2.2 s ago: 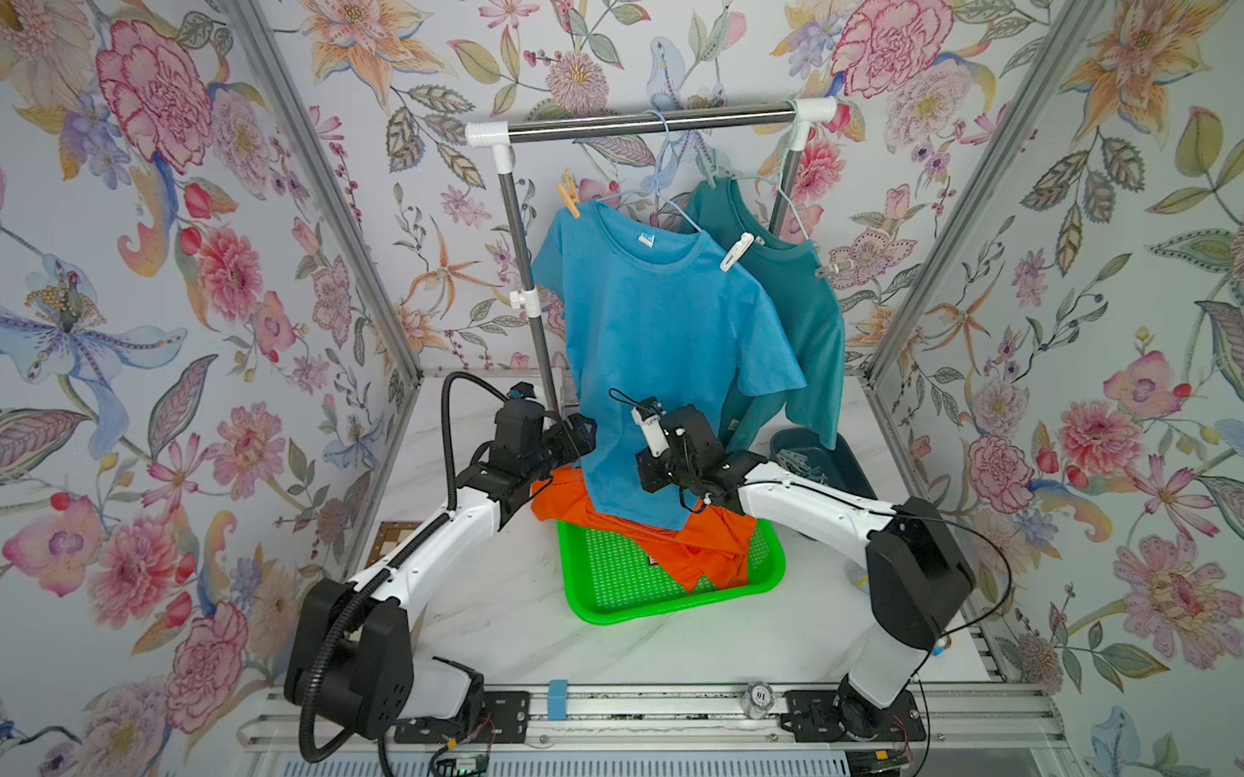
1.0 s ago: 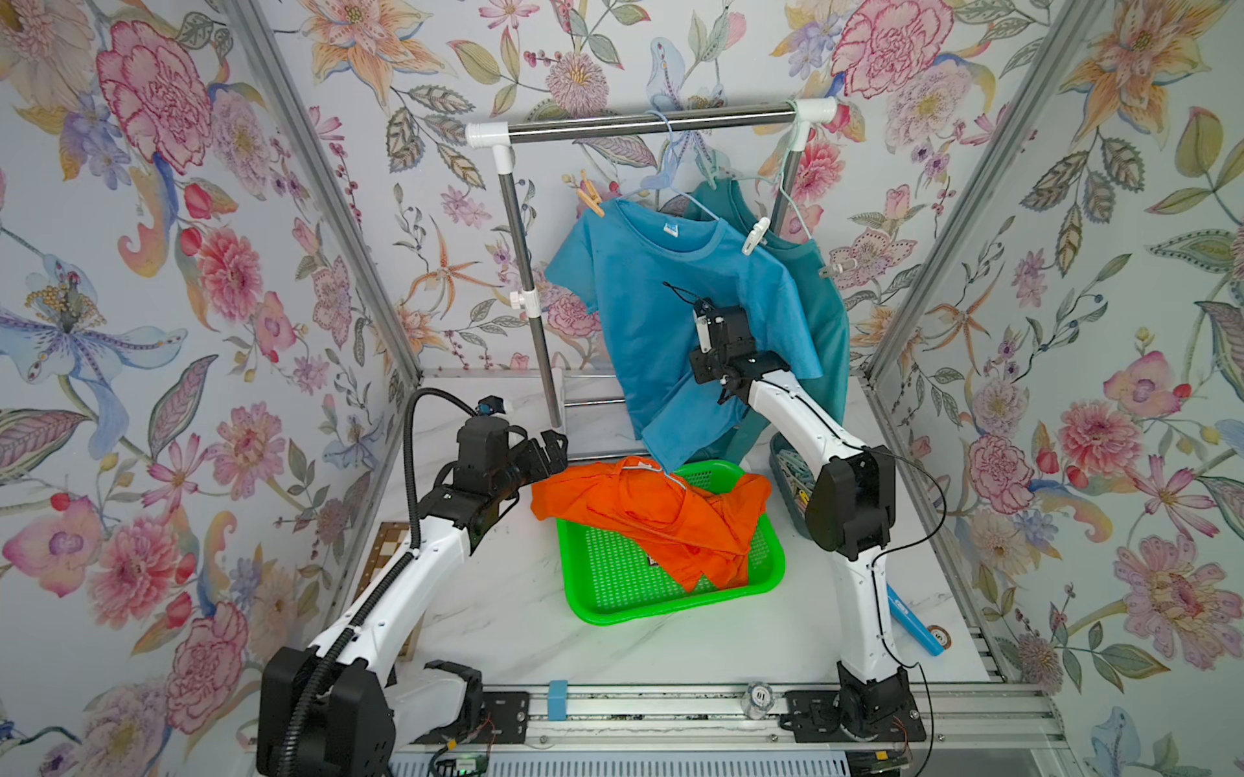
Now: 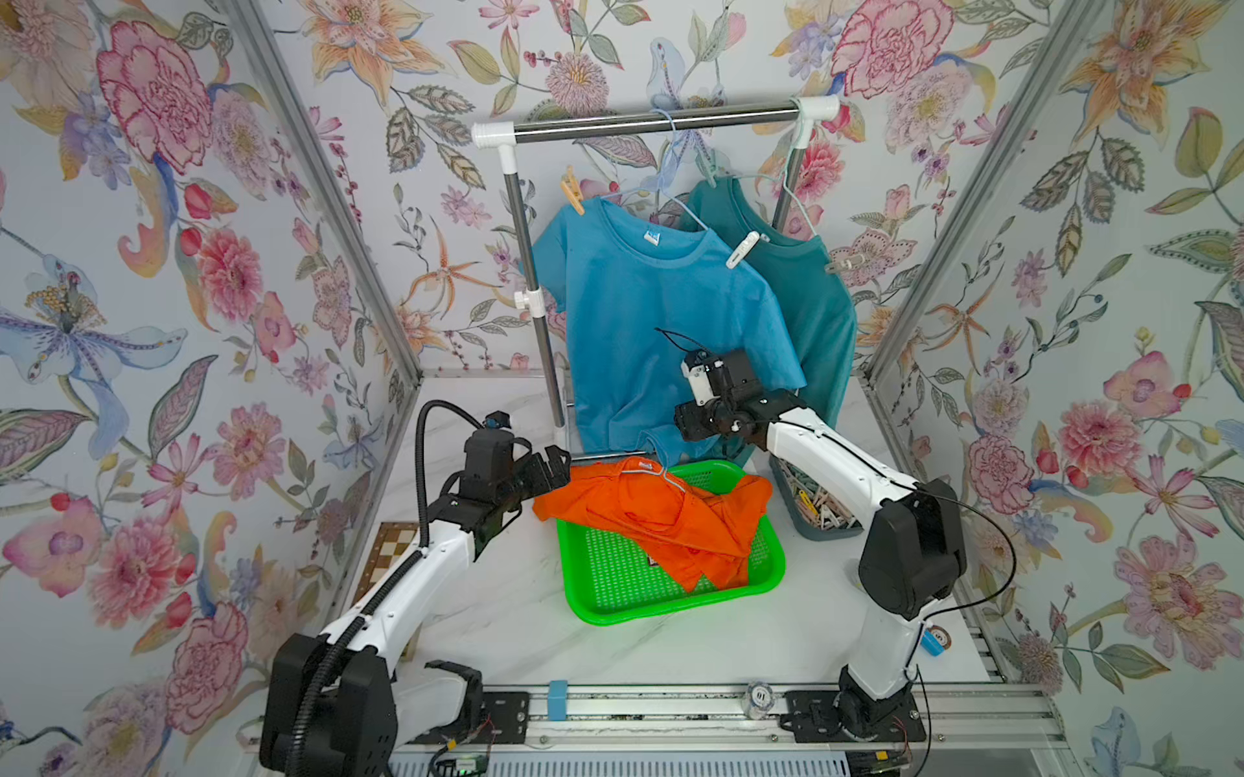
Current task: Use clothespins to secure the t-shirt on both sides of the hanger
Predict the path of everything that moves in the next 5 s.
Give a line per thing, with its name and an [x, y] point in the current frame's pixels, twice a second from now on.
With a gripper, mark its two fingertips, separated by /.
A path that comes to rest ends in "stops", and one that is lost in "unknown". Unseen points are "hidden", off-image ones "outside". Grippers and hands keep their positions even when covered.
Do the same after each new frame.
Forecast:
robot's right gripper: [675, 420]/[702, 411] [644, 449]/[662, 442] [662, 429]/[663, 429] [652, 459]/[675, 449] [674, 449]/[674, 449] [680, 352]/[680, 351] [646, 406]/[657, 404] [657, 395]/[657, 395] [599, 383]/[599, 382] [630, 341]/[630, 341] [633, 352]/[652, 351]

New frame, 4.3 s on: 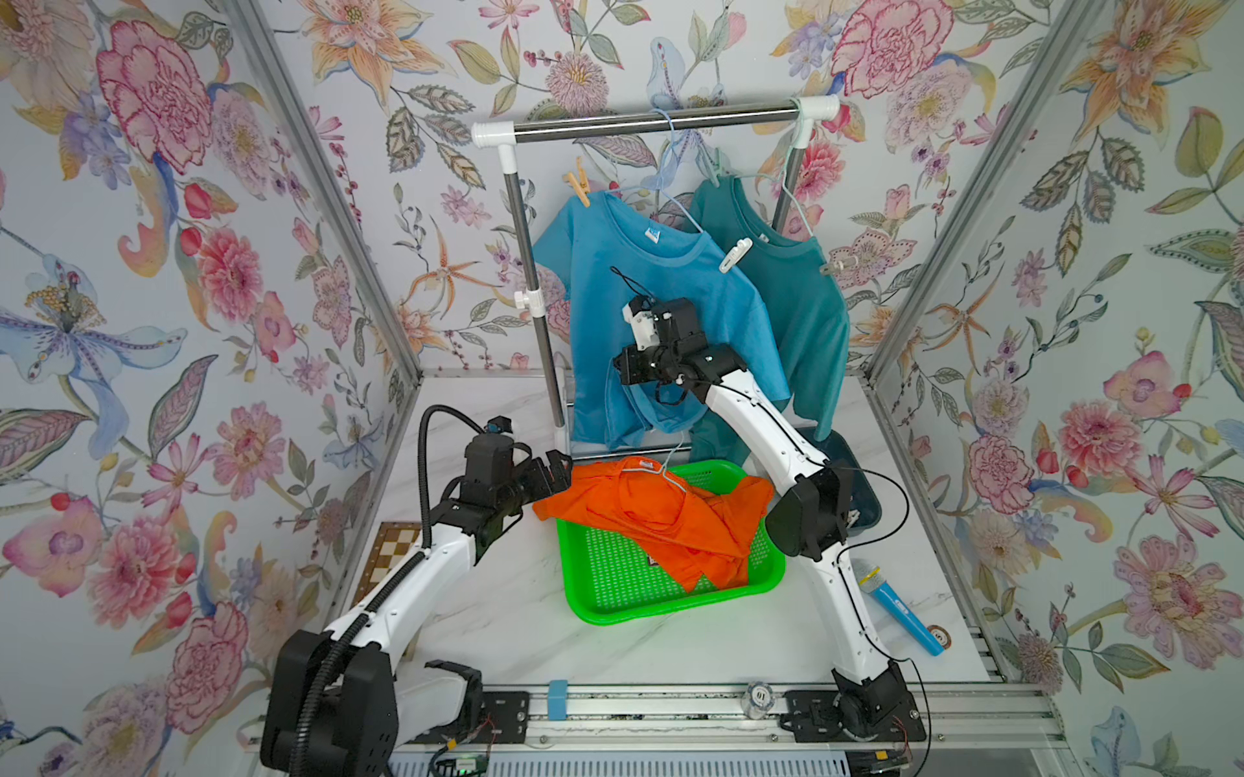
beige clothespin: hidden hidden [832, 501] [832, 501] [832, 501] [832, 501] [832, 499] [839, 489] [788, 470] [696, 444] [643, 427]
robot's left gripper: [529, 476]/[570, 460] [542, 471]/[583, 458] [546, 474]/[587, 462] [558, 454]/[602, 450] [550, 428]/[594, 426] [559, 433]/[602, 433] [564, 437]/[606, 438] [566, 438]/[607, 439] [587, 437]/[628, 444] [592, 440]/[628, 459] [617, 445]/[642, 468]
robot's right gripper: [615, 361]/[615, 361] [634, 323]/[634, 323] [646, 383]/[668, 380] [735, 447]/[764, 444] [826, 501]/[853, 512] [830, 501]/[850, 508] [837, 497]/[847, 499] [848, 480]/[848, 480] [818, 465]/[818, 465] [667, 477]/[667, 477] [640, 417]/[640, 417]

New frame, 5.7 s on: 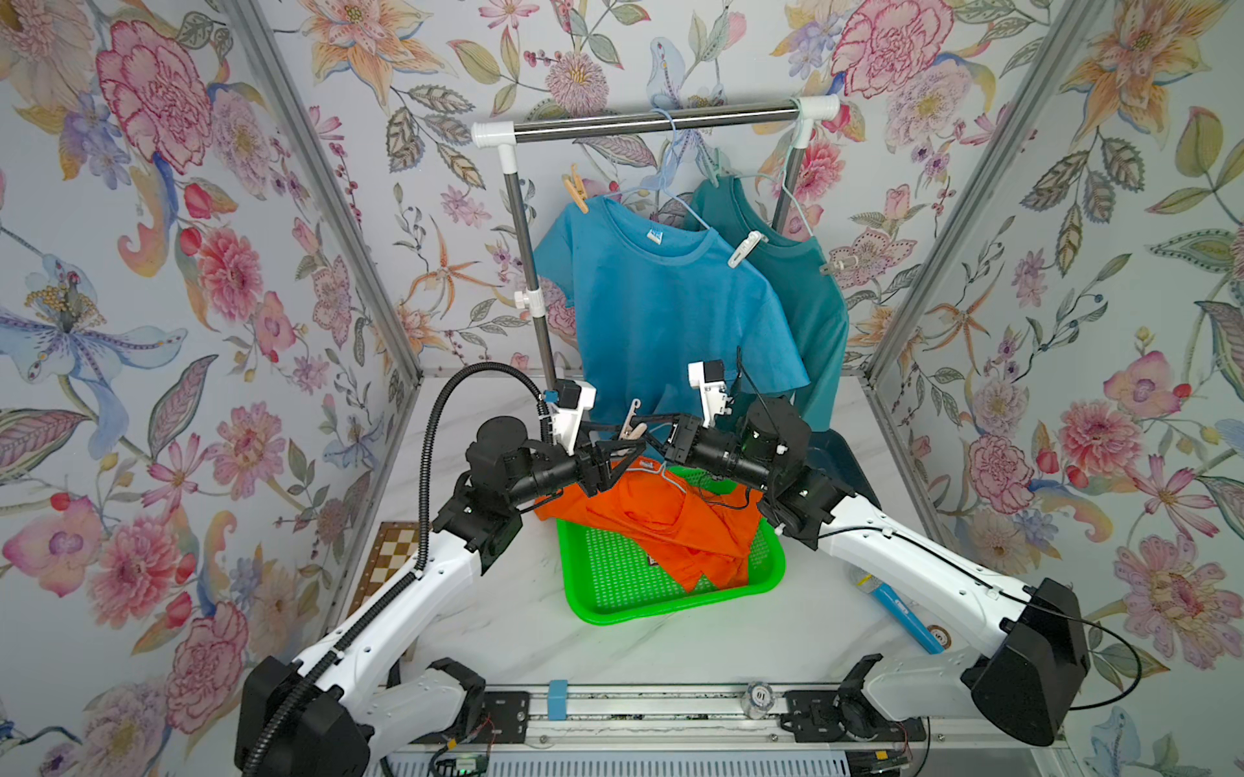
beige clothespin: [630, 425] [632, 491] [638, 585] [643, 591] [645, 592] [644, 592] [644, 592] [643, 585] [654, 532] [670, 453] [672, 435]
robot's left gripper: [628, 431]/[644, 445] [631, 432]/[642, 441] [638, 429]/[645, 435] [570, 440]/[598, 444] [525, 458]/[572, 457] [522, 457]/[569, 458] [521, 457]/[568, 458] [521, 457]/[568, 458] [516, 444]/[563, 445] [604, 452]/[634, 462] [655, 435]/[672, 444]
robot's right gripper: [631, 421]/[632, 421] [633, 421]/[638, 422] [665, 407]/[675, 406] [649, 549]/[672, 542] [624, 586]/[642, 580] [627, 582]/[648, 574] [634, 588]/[656, 581] [633, 575]/[635, 574] [624, 522]/[624, 522] [674, 428]/[675, 428] [676, 413]/[676, 413]

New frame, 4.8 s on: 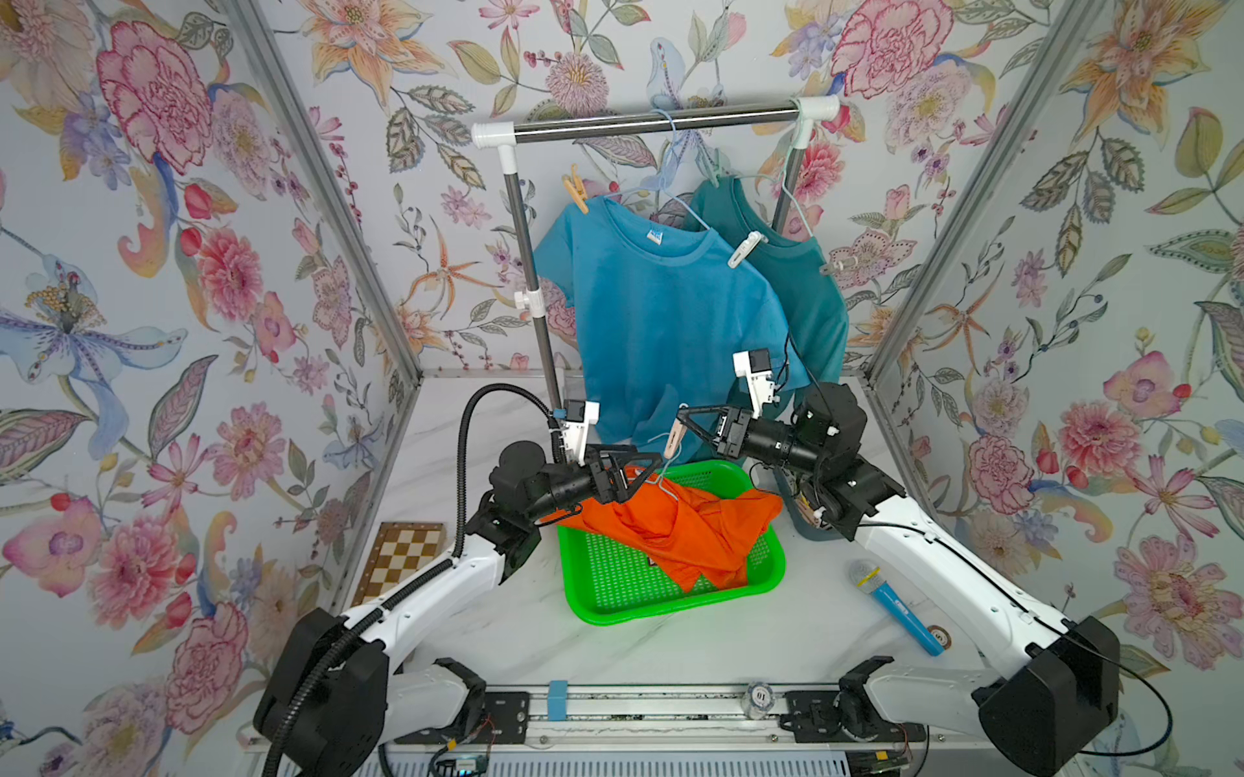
beige clothespin: [674, 435] [669, 435] [667, 434] [668, 433] [671, 434] [674, 441] [675, 445] [684, 430] [720, 420] [752, 430] [760, 441]
robot's left gripper: [638, 450]/[661, 458] [669, 435]/[677, 441] [681, 435]/[685, 438] [684, 435]/[687, 437] [684, 436]/[687, 438] [690, 443]/[693, 446] [693, 446]/[696, 448] [689, 440]/[701, 451] [635, 438]/[671, 453] [641, 463]/[670, 473] [661, 450]/[689, 460]
robot's right gripper: [679, 412]/[679, 412] [671, 417]/[672, 417] [669, 413]/[669, 413] [674, 416]/[675, 415] [679, 416]/[688, 412] [671, 428]/[678, 426] [675, 427]/[677, 427] [679, 417]/[680, 417] [728, 389]/[729, 390] [764, 415]/[765, 415] [767, 422]/[769, 421]

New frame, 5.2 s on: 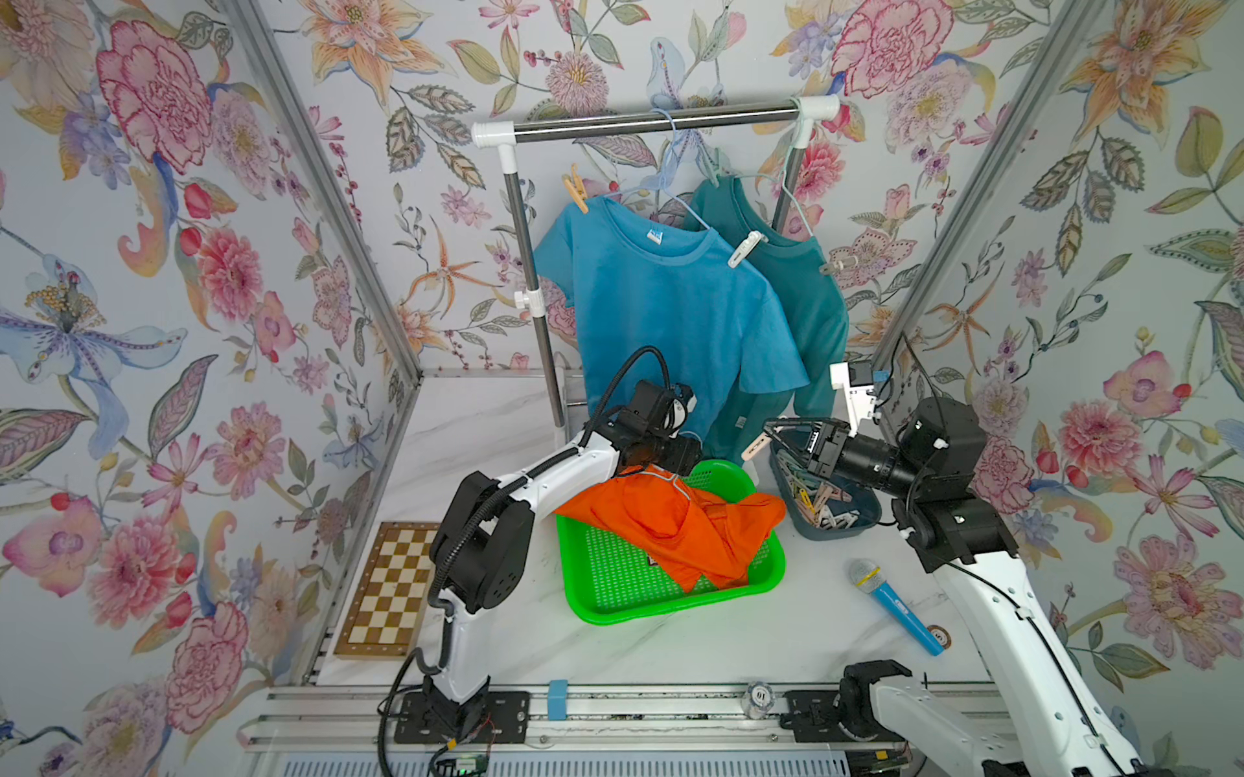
beige clothespin: [758, 443] [761, 446] [762, 447] [765, 447] [770, 447] [768, 453] [766, 461] [761, 454] [748, 394] [746, 410] [737, 426]
orange t-shirt: [673, 524] [677, 526] [677, 525] [675, 524] [673, 523] [673, 517] [673, 512] [670, 504] [657, 491] [643, 476] [638, 481]
white wire hanger: [673, 482] [677, 487] [677, 486] [676, 486] [676, 488] [676, 473] [675, 457] [672, 439] [659, 412] [634, 383] [630, 386]
robot's left gripper: [672, 445]/[702, 458] [684, 459]/[693, 463] [684, 445]/[689, 446] [686, 469]/[712, 484] [687, 462]/[698, 470] [686, 463]/[696, 470] [689, 466]/[690, 467] [688, 400]/[690, 401] [670, 384]/[671, 385] [642, 348]/[643, 349] [641, 349]/[642, 350]
robot's right gripper: [765, 424]/[766, 424] [771, 426]/[772, 425] [770, 427]/[771, 427] [772, 427]/[773, 426] [778, 428]/[779, 427] [781, 427]/[782, 427] [780, 430]/[781, 430] [758, 450]/[760, 449] [750, 377]/[752, 374] [747, 392]/[749, 388] [738, 409]/[739, 404]

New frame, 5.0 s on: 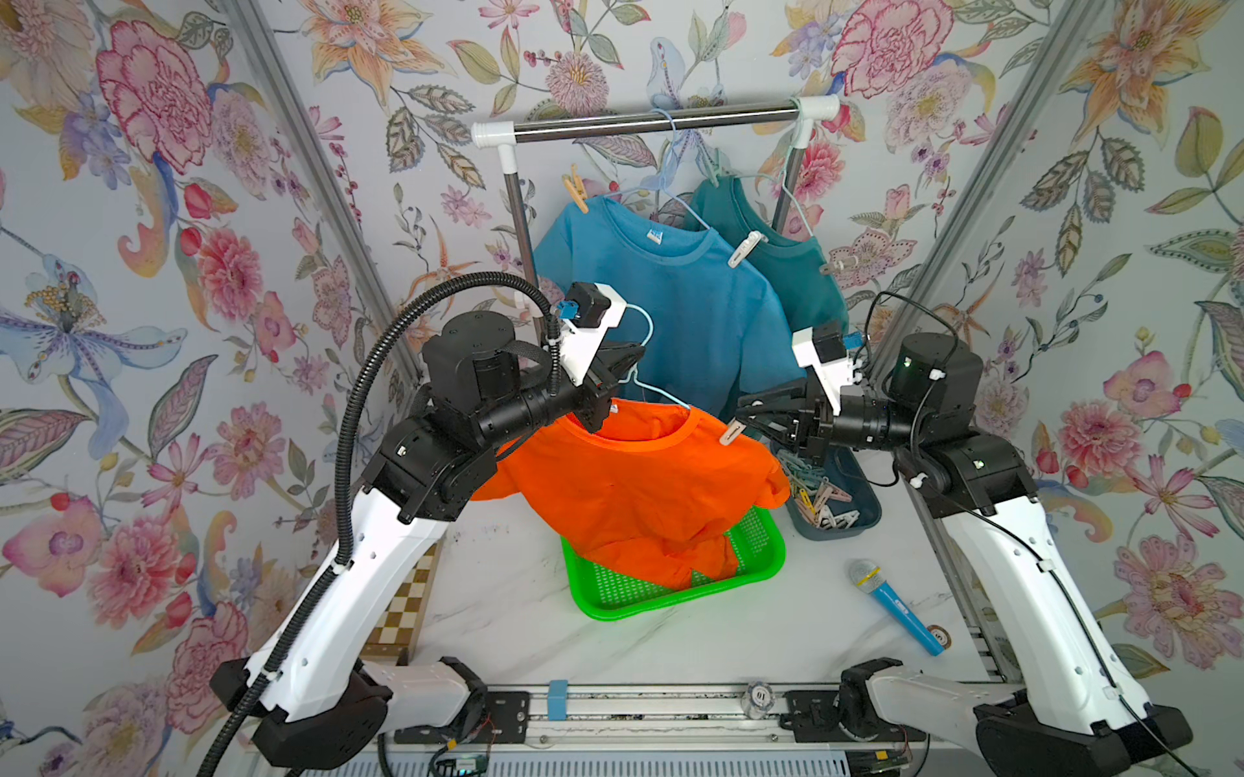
beige clothespin: [737, 427] [750, 406] [735, 438] [733, 466] [730, 472] [720, 484] [711, 496] stops
orange t-shirt: [638, 482] [641, 480] [642, 507] [644, 527] [640, 530] stops
white wire hanger: [630, 387] [630, 383] [632, 423] [638, 455] [639, 459] [638, 464] stops
beige clothespin: [822, 497] [822, 497] [822, 497] [822, 497] [825, 493] [832, 483] [839, 473] [833, 473] [825, 473] [820, 474] hidden
robot's left gripper: [641, 349]/[642, 350] [635, 345]/[636, 346] [634, 397]/[635, 398] [649, 430]/[650, 431] [655, 430]/[656, 430] [655, 436]/[662, 438] [641, 432]/[683, 446] [641, 430]/[685, 446] [645, 439]/[687, 455] stops
robot's right gripper: [737, 413]/[739, 404] [820, 375]/[859, 351] [865, 480]/[897, 499] [833, 497]/[862, 515] [824, 489]/[842, 499] [825, 483]/[830, 485] [848, 460]/[852, 463] [826, 479]/[827, 480] [826, 466]/[835, 470] [835, 501]/[845, 503] [818, 487]/[842, 490]

